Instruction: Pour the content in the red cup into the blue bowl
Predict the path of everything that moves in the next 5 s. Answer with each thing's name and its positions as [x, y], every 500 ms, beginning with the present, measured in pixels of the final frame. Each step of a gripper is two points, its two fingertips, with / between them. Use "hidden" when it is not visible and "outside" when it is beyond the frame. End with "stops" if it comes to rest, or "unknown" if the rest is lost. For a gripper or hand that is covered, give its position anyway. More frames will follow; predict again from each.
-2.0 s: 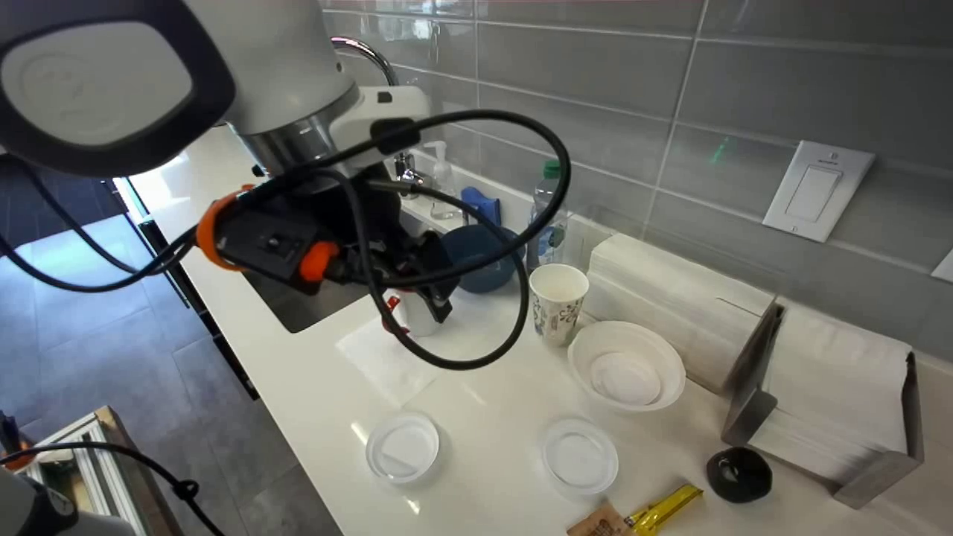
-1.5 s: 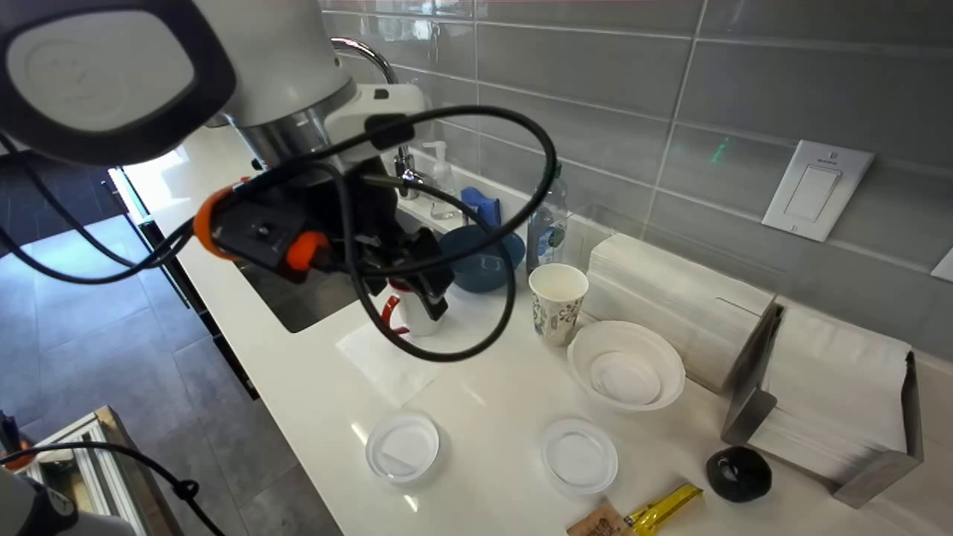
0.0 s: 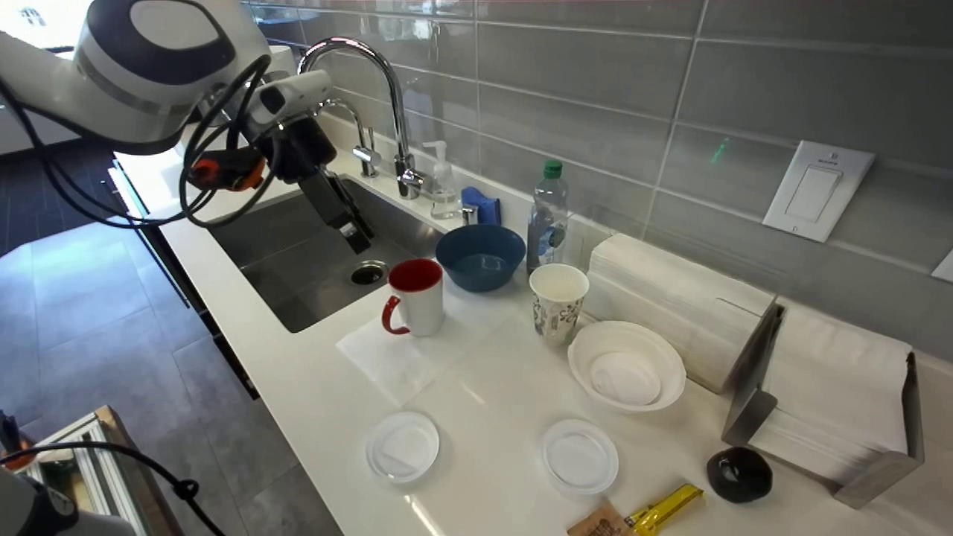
gripper: [366, 248]/[370, 238] [350, 246]/[368, 237] [355, 273]/[379, 259] [344, 287]/[372, 275] [347, 289]/[374, 277] [339, 294]/[368, 284] [342, 301]/[371, 291] [348, 304]/[371, 292] [368, 319]/[384, 305] [382, 328]/[398, 314] [378, 330]/[398, 319]

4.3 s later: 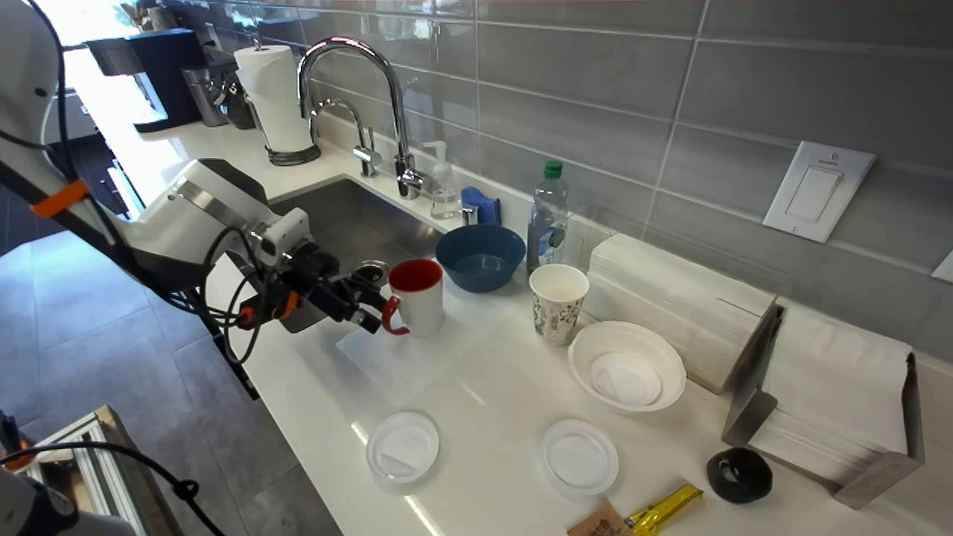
gripper: [378, 325]/[393, 312] [382, 330]/[400, 318] [371, 326]/[392, 315] [358, 315]/[384, 307] [366, 313]/[393, 307] [370, 312]/[397, 307] [376, 305]/[392, 302] [369, 314]/[384, 310] [376, 319]/[391, 311] [380, 318]/[397, 309] [383, 324]/[400, 315]

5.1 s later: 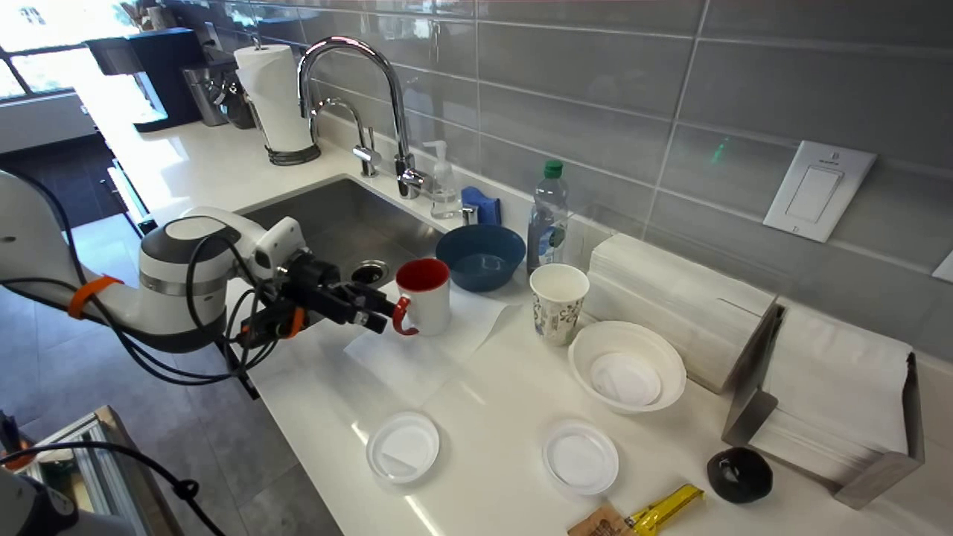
white mug with red interior and handle: [423, 298] [423, 301] [423, 305] [423, 307] [424, 307] [427, 291] [437, 254] [451, 229] [466, 221] stops
gripper: [383, 325]/[401, 316] [385, 329]/[403, 320] [399, 329]/[407, 324] [405, 330]/[407, 328] [406, 329]/[408, 328] [406, 313]/[409, 312] [417, 260]/[419, 261] [440, 223]/[441, 226] [465, 203]/[464, 208] stops

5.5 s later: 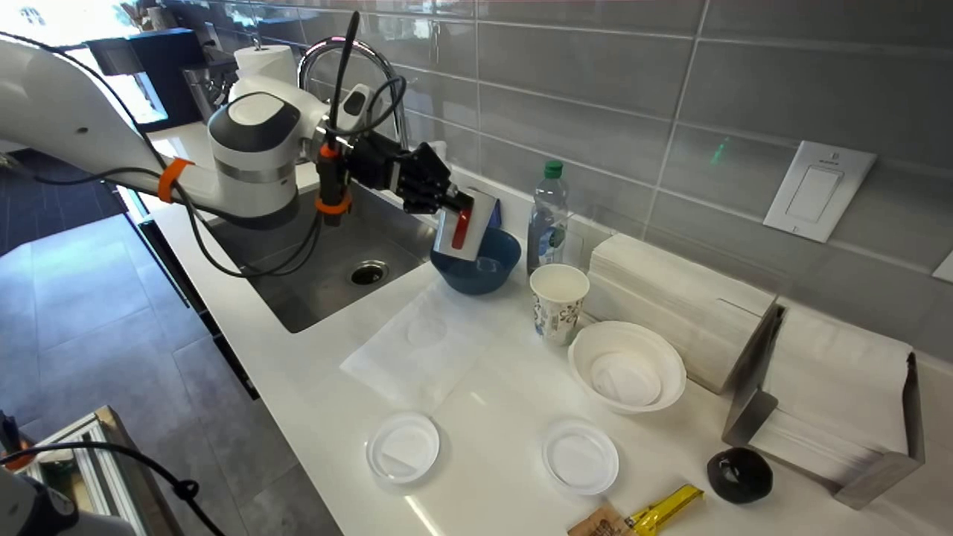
gripper: [467, 204]/[466, 209] [475, 197]/[473, 203] [486, 194]/[484, 199] [486, 191]/[483, 197] [487, 183]/[484, 189] [490, 184]/[487, 191] [490, 176]/[488, 183] stops

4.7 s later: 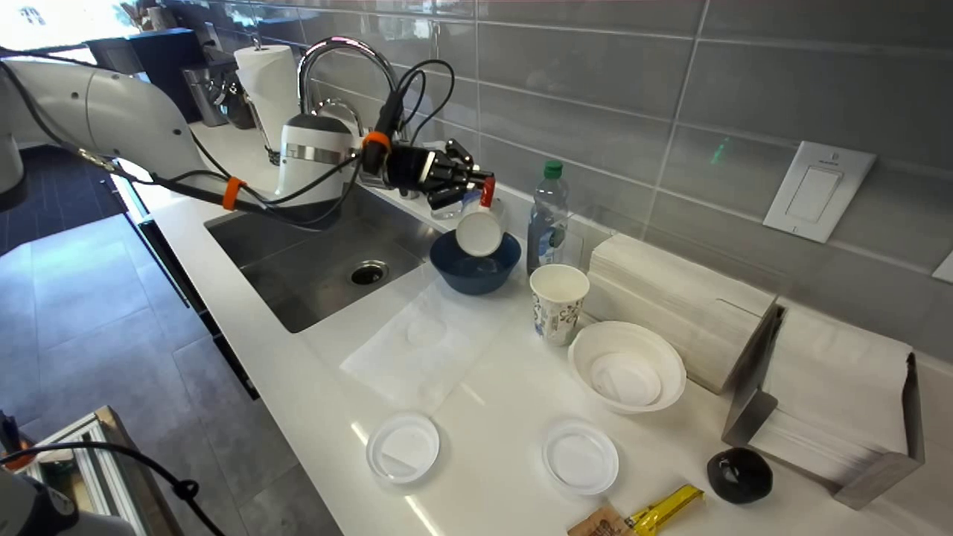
white mug with red interior and handle: [481, 226] [482, 218] [481, 217] [479, 221] [478, 225] [473, 230] [455, 228] [436, 226] [419, 222] [404, 211] [426, 218]
gripper: [490, 178]/[488, 183] [489, 173]/[487, 178] [485, 175]/[484, 180] [483, 178]/[482, 182] [482, 179]/[481, 184] [484, 188]/[483, 193] [477, 191]/[474, 197] [451, 180]/[448, 188] [424, 185]/[422, 192] [411, 187]/[409, 192] [436, 203]/[434, 207]

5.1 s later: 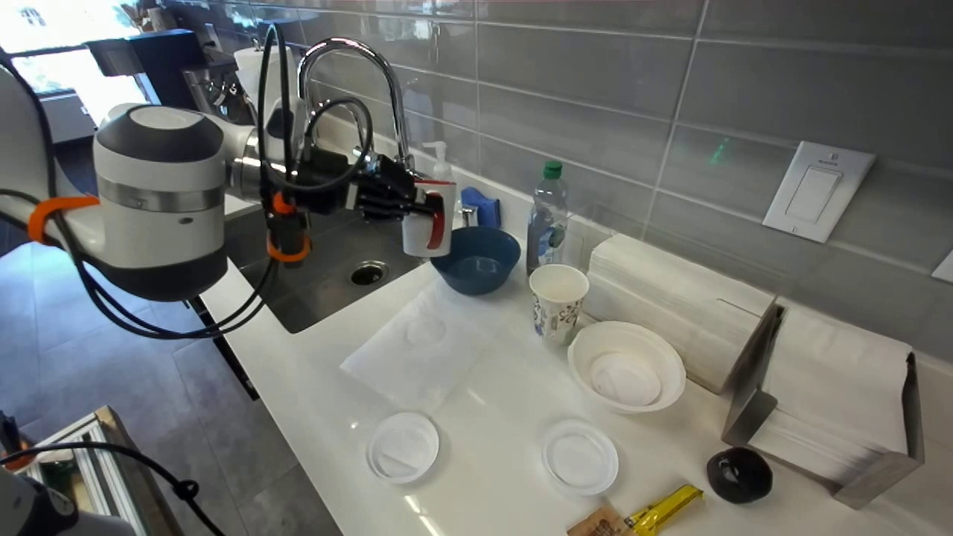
white mug with red interior and handle: [429, 219] [422, 217] [426, 241] [435, 264] [435, 278] [436, 287] [432, 281] [429, 281] stops
gripper: [438, 207]/[436, 211] [431, 205]/[429, 209] [436, 238]/[434, 241] [441, 269]/[440, 271] [440, 287]/[438, 288] [441, 290]/[437, 293] [441, 275]/[431, 283] [438, 271]/[423, 281] [442, 296]/[422, 303] [435, 293]/[412, 298] [407, 297]/[378, 299]

